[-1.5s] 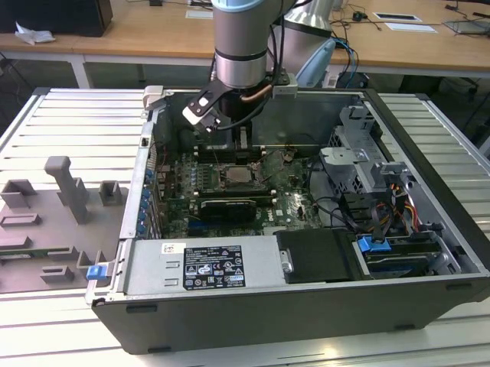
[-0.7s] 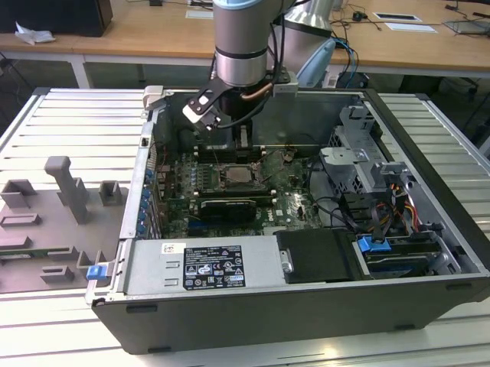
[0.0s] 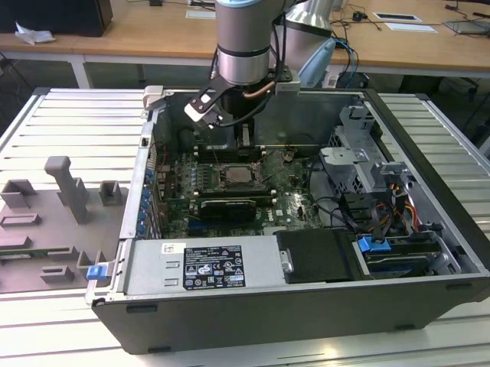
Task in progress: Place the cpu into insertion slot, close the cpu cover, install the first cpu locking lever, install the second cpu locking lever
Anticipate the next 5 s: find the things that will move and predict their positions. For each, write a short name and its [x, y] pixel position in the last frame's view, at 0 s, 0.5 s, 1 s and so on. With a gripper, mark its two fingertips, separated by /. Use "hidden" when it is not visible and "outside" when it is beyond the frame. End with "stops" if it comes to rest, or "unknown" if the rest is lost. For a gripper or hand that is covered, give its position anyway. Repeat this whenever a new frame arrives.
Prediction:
gripper: [243, 163]/[243, 163] [246, 163]/[246, 162] [247, 161]/[247, 161] [248, 156]/[248, 156] [251, 155]/[251, 154] [255, 154]/[255, 154] [259, 154]/[259, 154] [266, 155]/[266, 155] [272, 156]/[272, 156] [278, 156]/[278, 156] [284, 157]/[284, 156]

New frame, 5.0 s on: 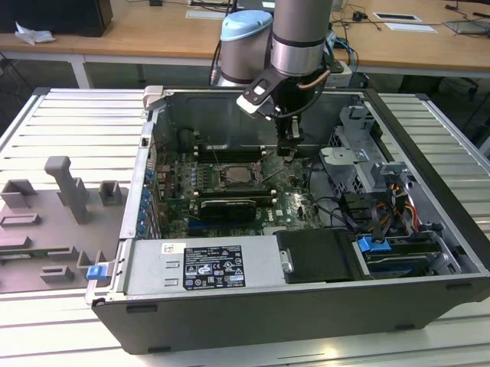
metal CPU socket cover: [269, 166] [269, 166] [269, 166] [269, 166] [268, 165] [267, 164] [266, 163] [262, 162] [258, 161] [252, 163] [241, 172]
gripper: [284, 157]/[284, 156] [289, 157]/[289, 157] [291, 159]/[291, 158] [290, 160]/[290, 160] [286, 160]/[286, 160] [284, 160]/[283, 160] [282, 160]/[282, 160] [278, 160]/[278, 160] [270, 161]/[270, 161] [263, 162]/[263, 161] [257, 162]/[257, 162]

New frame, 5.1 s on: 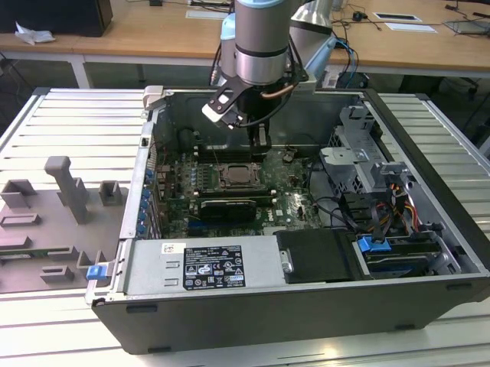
gripper: [255, 163]/[255, 162] [252, 164]/[252, 163] [247, 164]/[247, 164] [242, 164]/[242, 164] [240, 165]/[240, 164] [239, 165]/[239, 164] [239, 165]/[239, 164] [239, 163]/[239, 163] [239, 160]/[239, 160] stops

